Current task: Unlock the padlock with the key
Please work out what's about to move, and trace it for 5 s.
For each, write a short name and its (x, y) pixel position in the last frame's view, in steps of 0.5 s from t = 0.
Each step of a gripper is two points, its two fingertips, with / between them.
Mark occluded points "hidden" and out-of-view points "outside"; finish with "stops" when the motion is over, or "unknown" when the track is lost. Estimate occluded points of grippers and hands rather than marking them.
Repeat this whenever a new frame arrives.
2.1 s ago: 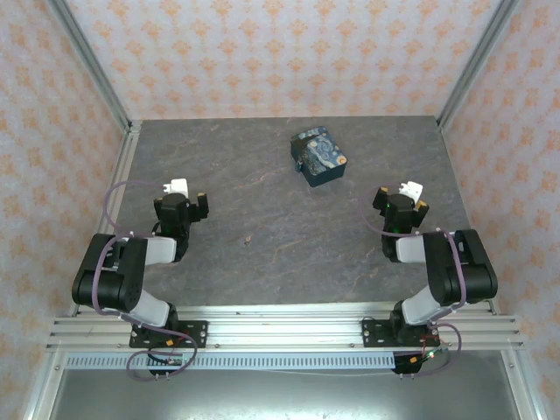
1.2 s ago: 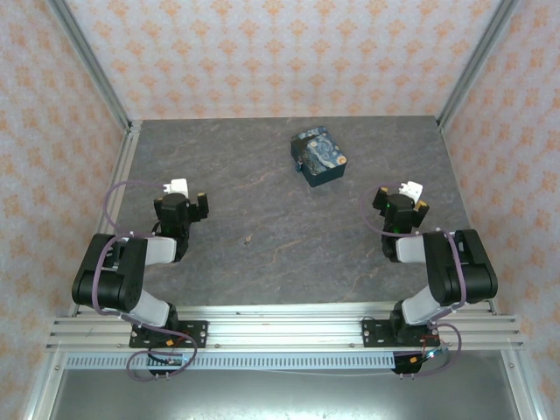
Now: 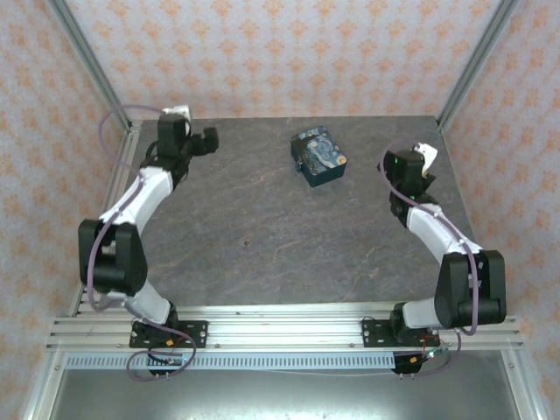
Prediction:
blue Starry Night tin box: (318, 157) (318, 157) (317, 157) (297, 174) (285, 184) (284, 183) (269, 182) (256, 184) (251, 186) stops
small teal padlock: (298, 166) (298, 166) (297, 168) (285, 191) (278, 205) (280, 203) (268, 202) (258, 205) (255, 208) (255, 208) hidden
robot's left gripper: (179, 137)/(210, 134) (249, 157)/(276, 157) (249, 159)/(276, 159) (239, 170)/(267, 170) (223, 184)/(248, 180) (241, 185)/(260, 179) (238, 183)/(256, 178) (225, 196)/(245, 191) (204, 194)/(229, 190) (226, 246)/(242, 247) (243, 236)/(254, 238)
robot's right gripper: (393, 157)/(420, 172) (352, 117)/(373, 131) (309, 122)/(327, 132) (280, 140)/(297, 143) (266, 158)/(286, 157) (305, 177)/(326, 186) (278, 166)/(291, 172) (265, 175)/(280, 181) (274, 170)/(295, 176) (301, 215)/(322, 222) (305, 219)/(325, 226)

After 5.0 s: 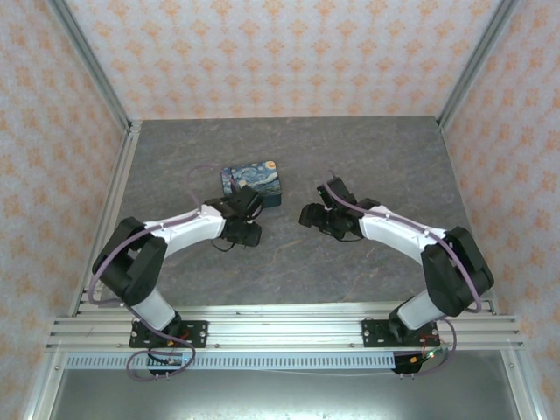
small silver key: hidden hidden hidden hidden hidden hidden (270, 231) (279, 232) (285, 228) stops
robot's left gripper: (243, 236)/(254, 238) (246, 237)/(253, 239) (246, 238)/(250, 239) (247, 238)/(248, 238) (249, 241)/(249, 241) (258, 238)/(258, 238) (267, 232)/(267, 232) (276, 233)/(276, 233) (283, 227)/(283, 227) stops
robot's right gripper: (305, 219)/(325, 227) (308, 218)/(329, 226) (310, 221)/(331, 229) (312, 222)/(332, 230) (311, 222)/(331, 232) (309, 220)/(325, 230) (299, 213)/(312, 222) (287, 211)/(294, 220) (283, 213)/(289, 222) (283, 215)/(286, 220) (284, 218)/(284, 218)

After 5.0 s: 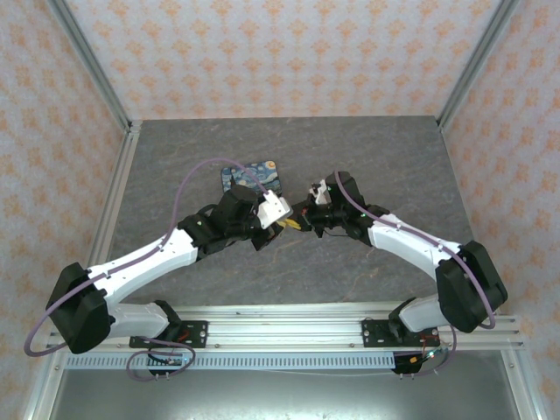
small silver key: (286, 225) (292, 209) (289, 204) (285, 203) (280, 202) (279, 201) (279, 200) (279, 200) (277, 208) stops
robot's left gripper: (283, 224)/(283, 224) (269, 217)/(283, 230) (260, 214)/(273, 219) (270, 205)/(277, 207) (276, 202)/(280, 202) (278, 202)/(281, 203) (280, 201)/(280, 201) (273, 204)/(274, 204) (273, 206)/(273, 206) (266, 204)/(271, 205) (268, 204)/(271, 206)
robot's right gripper: (284, 218)/(284, 218) (292, 199)/(292, 199) (285, 198)/(285, 198) (279, 193)/(279, 193) (279, 194)/(279, 194) (280, 193)/(280, 193) (279, 191)/(280, 191) (280, 188)/(285, 190) (275, 197)/(278, 198) (275, 200)/(276, 200) (276, 205)/(276, 205)

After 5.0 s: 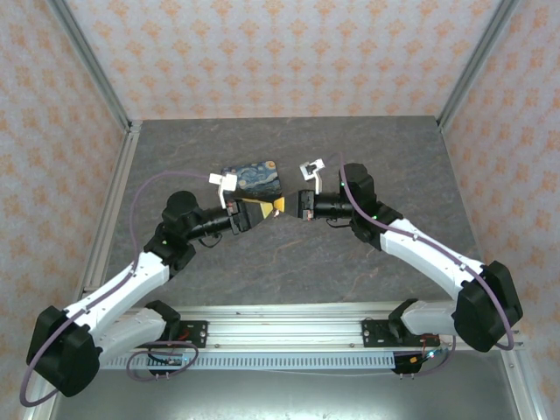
blue Starry Night tin box: (251, 186) (251, 186) (251, 186) (251, 186) (251, 186) (257, 188) (273, 192) (277, 193) stops
small teal padlock: hidden hidden hidden hidden (255, 208) (261, 210) (274, 214) hidden hidden hidden hidden
small silver key: (277, 212) (275, 209) (276, 211) (260, 210) (214, 199) hidden hidden hidden hidden (241, 234) (237, 236)
robot's left gripper: (268, 204)/(271, 206) (272, 210)/(274, 211) (274, 212)/(274, 212) (269, 214)/(269, 214) (213, 196)/(213, 196) (212, 196)/(212, 196) (241, 190)/(241, 190) (238, 193)/(238, 193) (230, 231)/(230, 231) (238, 232)/(238, 232) (235, 235)/(235, 235)
robot's right gripper: (276, 204)/(276, 204) (275, 201)/(275, 201) (273, 200)/(274, 200) (275, 196)/(283, 197) (282, 171)/(298, 176) (274, 180)/(289, 184) (289, 192)/(302, 195) (308, 195)/(327, 199) (278, 227)/(295, 228) (270, 217)/(284, 218) (274, 214)/(286, 216)

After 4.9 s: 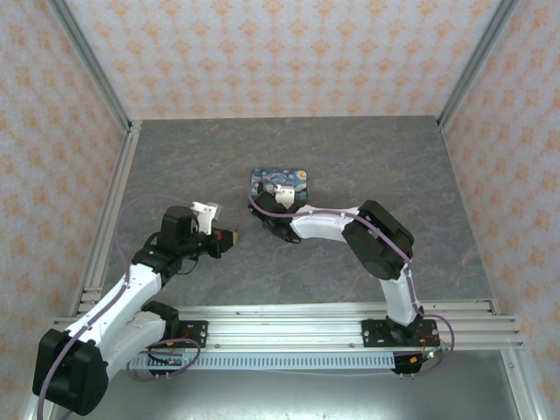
small silver key: (237, 235) (237, 236) (237, 238) (240, 239) (250, 236) (258, 229) (261, 222) (265, 220) (271, 215) stops
robot's left gripper: (235, 235)/(235, 235) (235, 235)/(235, 235) (235, 238)/(235, 238) (238, 239)/(238, 239) (247, 239)/(247, 239) (257, 235)/(257, 235) (260, 228)/(260, 228) (263, 221)/(263, 221) (269, 219)/(269, 219) stops
robot's right gripper: (273, 215)/(286, 216) (274, 213)/(287, 214) (276, 211)/(282, 211) (275, 208)/(280, 208) (271, 213)/(275, 213) (271, 210)/(275, 211) stops

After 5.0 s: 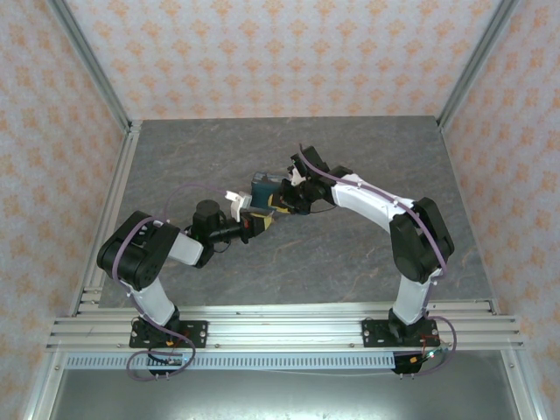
small teal padlock: (276, 203) (276, 203) (276, 203) (276, 203) (276, 203) (276, 203) (276, 203) (276, 203) (276, 205) (274, 211) (276, 218)
robot's left gripper: (270, 219)/(270, 219) (270, 220)/(270, 220) (269, 219)/(269, 220) (269, 219)/(269, 219) (269, 219)/(269, 219) (269, 218)/(269, 218) (268, 217)/(268, 217) (270, 215)/(270, 215) (271, 215)/(271, 215) (270, 221)/(270, 221) (269, 230)/(269, 231)
robot's right gripper: (273, 205)/(276, 207) (273, 205)/(276, 207) (273, 205)/(276, 207) (273, 206)/(276, 207) (273, 206)/(276, 208) (273, 206)/(276, 208) (272, 206)/(275, 207) (273, 206)/(276, 208) (272, 207)/(276, 209) (271, 213)/(274, 215) (270, 221)/(274, 223)

